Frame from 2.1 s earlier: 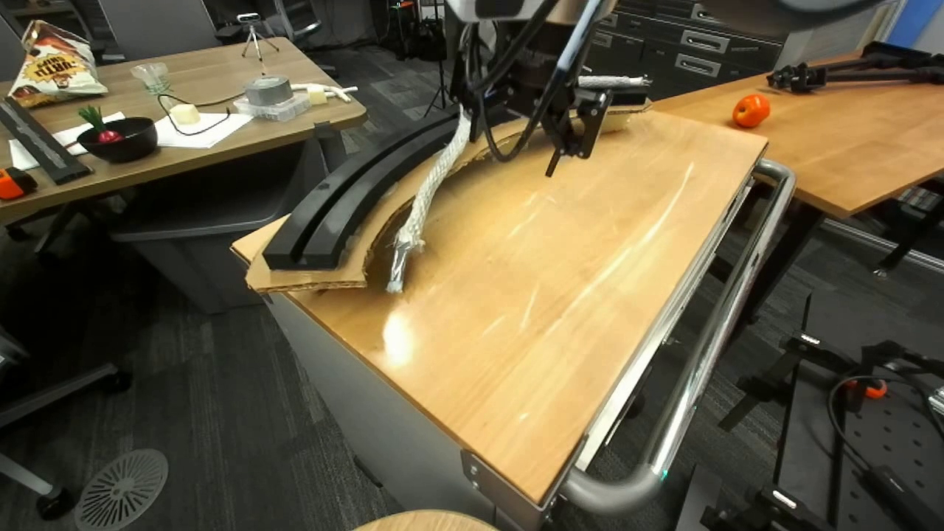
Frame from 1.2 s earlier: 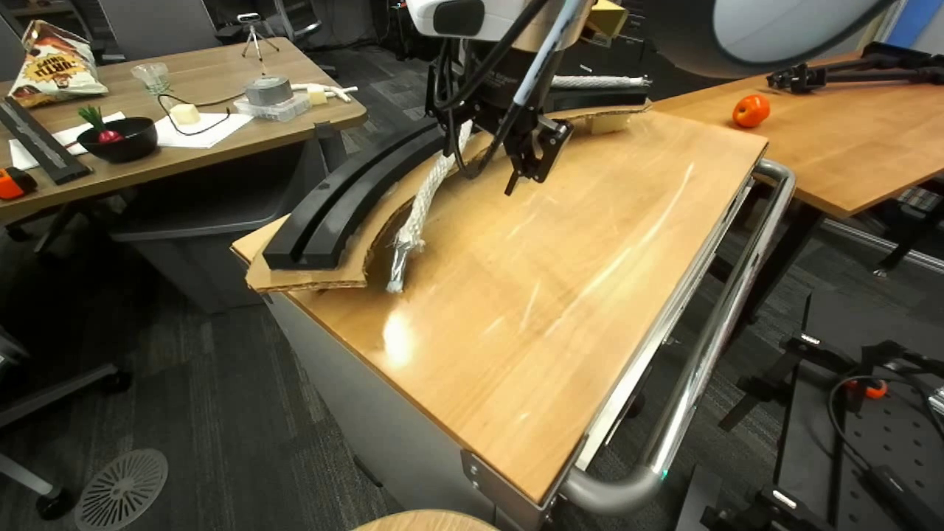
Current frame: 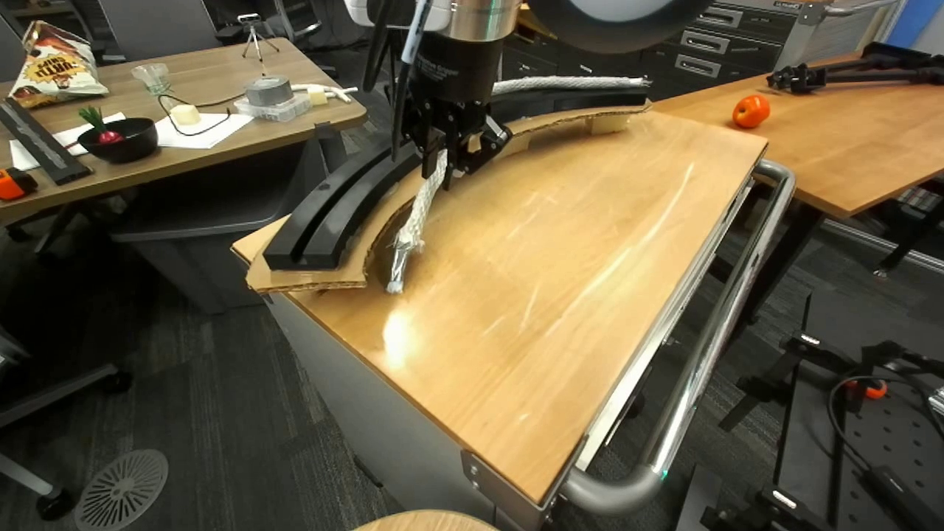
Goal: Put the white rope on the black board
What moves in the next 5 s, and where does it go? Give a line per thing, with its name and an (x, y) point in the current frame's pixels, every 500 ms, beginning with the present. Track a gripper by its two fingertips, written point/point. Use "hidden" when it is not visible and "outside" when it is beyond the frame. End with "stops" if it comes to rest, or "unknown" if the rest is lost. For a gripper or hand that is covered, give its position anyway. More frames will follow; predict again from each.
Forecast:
white rope: (465, 130) (465, 130) (462, 129) (462, 128) (454, 127) (444, 121) (435, 117) (431, 122) (426, 126) stops
gripper: (427, 176)/(447, 187) (415, 172)/(448, 188) (422, 179)/(433, 184) (425, 185)/(433, 188) (414, 163)/(421, 166) (396, 145)/(404, 149) (381, 141)/(389, 145) (376, 147)/(383, 150) (363, 163)/(370, 166) (348, 154)/(384, 173) (380, 138)/(434, 157)

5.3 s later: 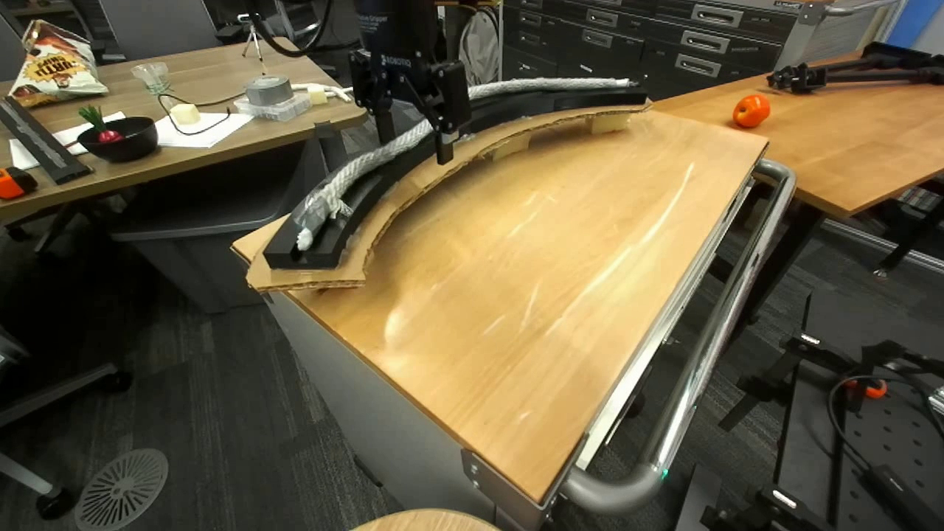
gripper: (391, 147)/(444, 163) (426, 92)/(471, 109) (406, 153)/(458, 157) (370, 82)/(410, 88) (414, 66)/(437, 73) (460, 52)/(474, 70) (509, 72)/(522, 88) (491, 68)/(511, 88) (475, 80)/(495, 96) (466, 94)/(483, 107) (462, 94)/(477, 105)

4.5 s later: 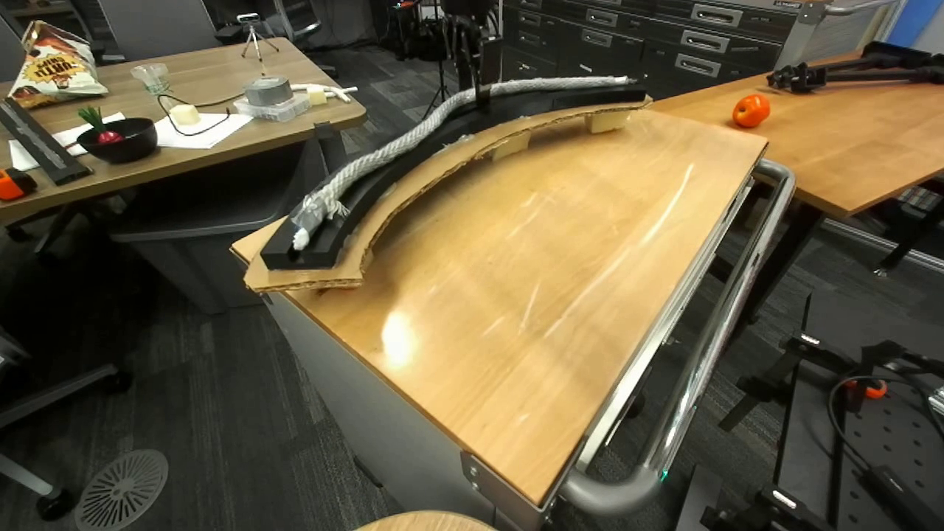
gripper: (467, 94)/(483, 107) (462, 93)/(478, 105) (466, 100)/(469, 103) (472, 105)/(475, 107) (476, 105)/(479, 107) (476, 90)/(479, 92) (488, 119)/(490, 120) (481, 114)/(484, 115) (483, 113)/(485, 114) (480, 110)/(494, 115) (469, 47)/(493, 54)

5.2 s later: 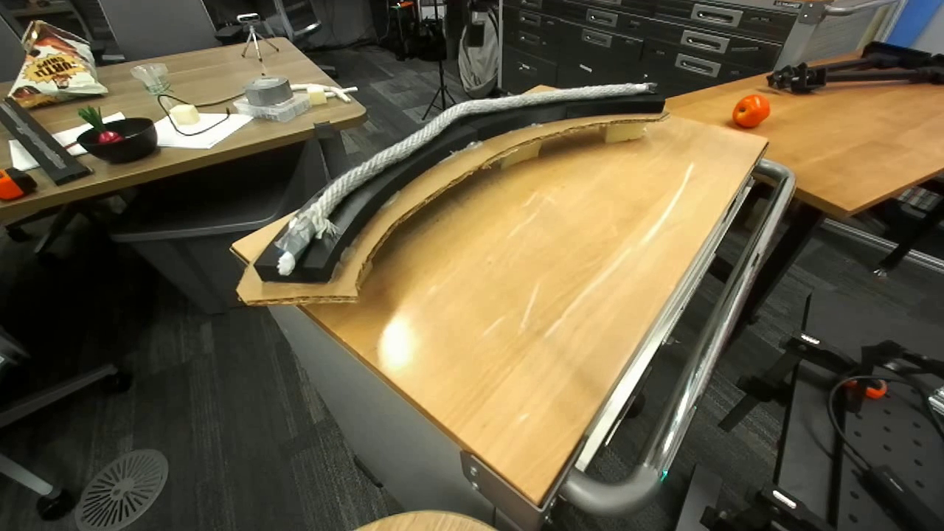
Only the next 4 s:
gripper: (456, 41)/(476, 49) (451, 82)/(454, 83) (452, 99)/(452, 99) (450, 106)/(450, 107) (451, 110)/(452, 110) (455, 122)/(455, 122) (449, 118)/(450, 118) (463, 74)/(464, 75) (554, 25)/(599, 12)

